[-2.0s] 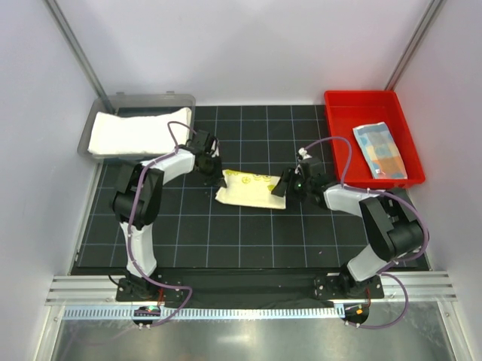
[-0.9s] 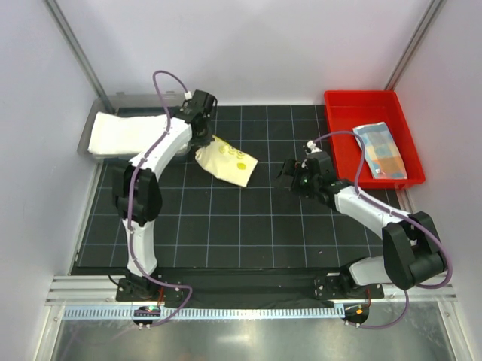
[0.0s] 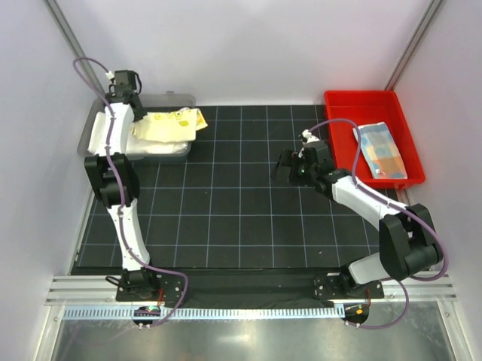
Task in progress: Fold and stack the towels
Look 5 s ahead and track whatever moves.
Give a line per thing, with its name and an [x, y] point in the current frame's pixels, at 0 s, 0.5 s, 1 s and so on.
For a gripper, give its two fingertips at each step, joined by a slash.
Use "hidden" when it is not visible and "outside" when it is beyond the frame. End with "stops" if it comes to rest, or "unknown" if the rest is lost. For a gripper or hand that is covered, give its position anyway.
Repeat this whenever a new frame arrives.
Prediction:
yellow patterned towel: [169, 126] [169, 128] [171, 131] [171, 131] [170, 131] [171, 130] [186, 119] [226, 154] [249, 199] [251, 192] [251, 194]
robot's left gripper: [136, 120]/[136, 120] [141, 129]/[141, 129] [151, 134]/[151, 133] [153, 133]/[153, 133] [154, 132]/[154, 132] [155, 130]/[155, 130] [157, 107]/[157, 107] [200, 159]/[200, 159] [231, 180]/[231, 180] [229, 170]/[229, 170] [224, 183]/[226, 181]
robot's right gripper: [272, 175]/[294, 179] [268, 167]/[289, 171] [209, 119]/[225, 126] [190, 132]/[204, 139] [187, 131]/[197, 137] [188, 131]/[188, 131] [215, 124]/[216, 125] [277, 169]/[277, 169] [276, 192]/[277, 192] [279, 189]/[279, 189] [277, 208]/[277, 208]

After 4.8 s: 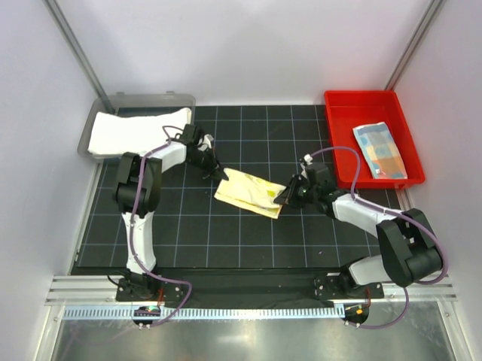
yellow patterned towel: [251, 193] [251, 196] [251, 198] [251, 199] [252, 199] [252, 200] [252, 202] [252, 204] stops
robot's left gripper: [228, 179]/[228, 179] [215, 183]/[224, 179] [219, 200]/[226, 197] [219, 199]/[226, 195] [215, 200]/[222, 197] [219, 201]/[221, 200] [220, 200]/[220, 200] [219, 210]/[219, 210] [215, 208]/[223, 205] [219, 212]/[220, 211] [221, 211]/[221, 211]
robot's right gripper: [276, 201]/[276, 201] [278, 210]/[278, 210] [281, 211]/[281, 211] [281, 211]/[282, 211] [281, 211]/[282, 211] [282, 212]/[282, 212] [283, 214]/[283, 214] [283, 217]/[285, 218] [285, 208]/[290, 210] [285, 219]/[290, 221] [284, 224]/[284, 224]

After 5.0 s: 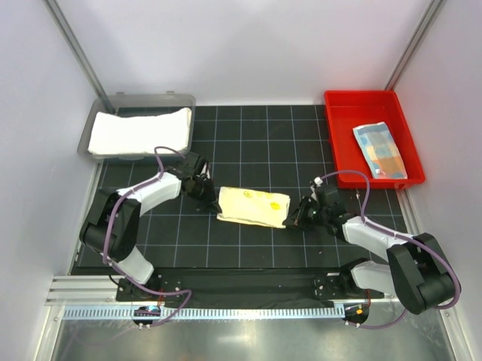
robot's left gripper: [221, 211]/[221, 211] [216, 218]/[216, 218] [216, 220]/[216, 220] [214, 202]/[224, 199] [214, 209]/[226, 206] [210, 209]/[224, 204] [224, 210]/[234, 205] [226, 212]/[230, 209] [212, 219]/[224, 213] [177, 202]/[187, 190] [164, 206]/[172, 192]
robot's right gripper: [284, 223]/[284, 223] [285, 226]/[285, 226] [288, 225]/[288, 225] [284, 204]/[286, 205] [284, 208]/[286, 208] [284, 208]/[287, 208] [284, 207]/[287, 208] [284, 207]/[287, 207] [285, 206]/[290, 208] [243, 200]/[260, 196] [218, 229]/[232, 221]

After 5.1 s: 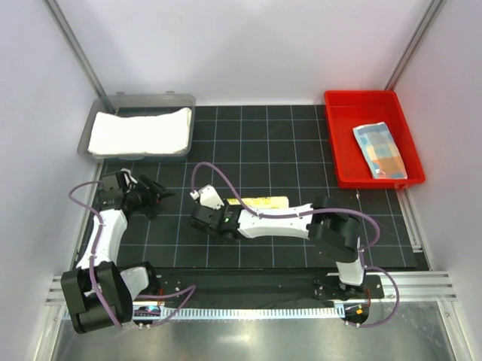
yellow patterned towel: [254, 215] [254, 215] [264, 213] [264, 214] [260, 212] [249, 193] [238, 175] [202, 147] [169, 129] [150, 135] [148, 135]
robot's left gripper: [165, 206]/[173, 193] [166, 206]/[174, 192] [181, 211]/[190, 199] [214, 217]/[226, 207] [229, 215]/[237, 206] [233, 202]/[233, 202] [231, 160]/[231, 160] [170, 123]/[170, 123] [137, 120]/[137, 120] [120, 135]/[123, 133] [133, 125]/[150, 116]
robot's right gripper: [218, 229]/[231, 220] [217, 234]/[229, 226] [228, 228]/[228, 228] [231, 225]/[231, 225] [232, 224]/[232, 224] [225, 225]/[245, 220] [261, 190]/[286, 189] [268, 188]/[294, 187] [272, 184]/[297, 185] [272, 188]/[297, 188] [324, 127]/[348, 139]

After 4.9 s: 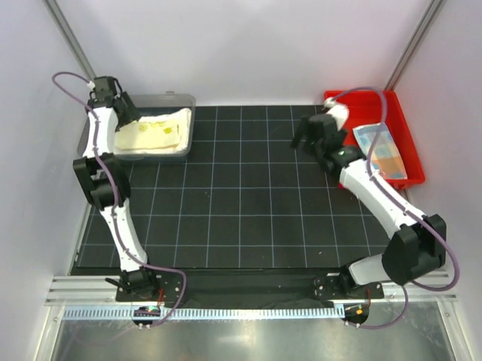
blue and orange checked towel: [380, 151] [380, 151] [381, 145] [382, 142] [381, 138] [340, 76] [285, 170] [274, 194] [273, 194] [274, 194] [262, 188]
robot's left gripper: [122, 129]/[138, 120] [206, 153]/[225, 151] [237, 179]/[254, 179] [232, 178]/[249, 179] [232, 179]/[250, 180] [224, 170]/[243, 169] [216, 181]/[234, 178] [234, 196]/[250, 193] [245, 216]/[259, 213] [248, 218]/[257, 217] [244, 224]/[244, 224]
robot's right gripper: [298, 140]/[324, 148] [356, 142]/[377, 153] [372, 141]/[372, 141] [365, 115]/[384, 121] [373, 128]/[373, 128] [356, 62]/[358, 64] [279, 171]/[285, 175] [275, 184]/[284, 187] [289, 226]/[302, 233] [286, 220]/[294, 227] [284, 195]/[284, 196]

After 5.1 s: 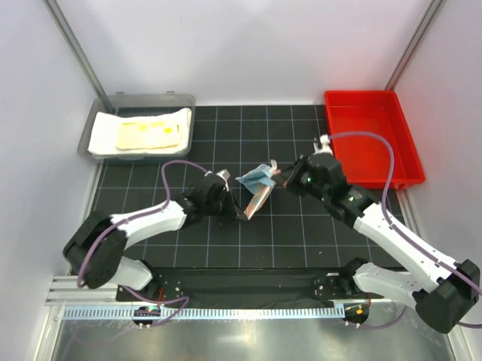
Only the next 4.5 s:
blue and orange checked towel: [258, 186] [273, 196] [283, 202] [285, 202] [284, 202] [285, 202] [285, 202] [285, 203] stops
robot's left gripper: [245, 218]/[246, 218] [226, 202]/[241, 197] [248, 196]/[261, 193] [257, 193]/[261, 191] [255, 193]/[255, 193] [251, 193]/[256, 191] [259, 188]/[266, 188] [259, 194]/[264, 194] [263, 212]/[268, 210] [265, 217]/[270, 215]
robot's right gripper: [275, 177]/[275, 177] [292, 219]/[292, 219] [305, 225]/[307, 227] [303, 222]/[308, 225] [301, 218]/[308, 223] [305, 220]/[305, 220] [311, 221]/[311, 221] stops

